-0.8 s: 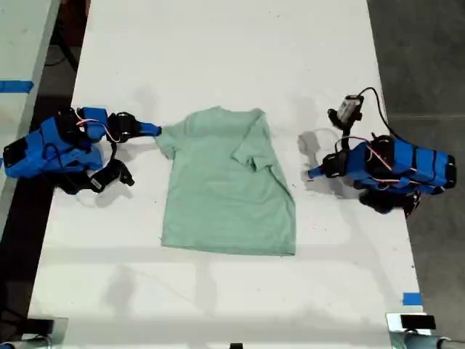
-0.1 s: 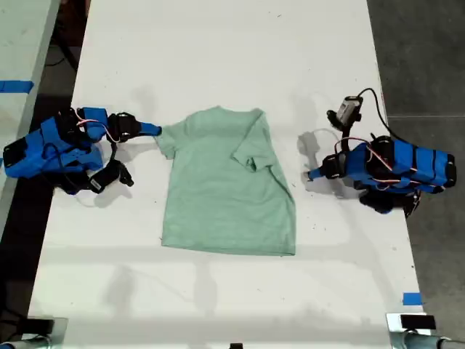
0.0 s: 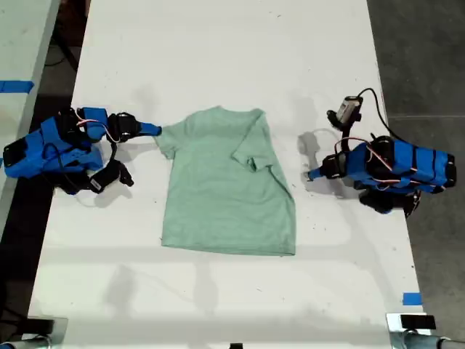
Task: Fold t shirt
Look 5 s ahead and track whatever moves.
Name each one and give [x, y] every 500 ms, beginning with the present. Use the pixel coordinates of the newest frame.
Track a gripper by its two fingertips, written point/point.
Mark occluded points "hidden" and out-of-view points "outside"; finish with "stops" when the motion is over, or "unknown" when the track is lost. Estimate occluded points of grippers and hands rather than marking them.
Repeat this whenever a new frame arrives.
robot's left gripper: [161, 132]/[161, 132] [163, 131]/[168, 130] [162, 145]/[171, 144] [164, 134]/[171, 133] [159, 126]/[169, 123] [168, 130]/[168, 130] [209, 148]/[209, 148] [220, 152]/[223, 153] [184, 122]/[185, 122] [159, 138]/[159, 138] [166, 143]/[166, 143]

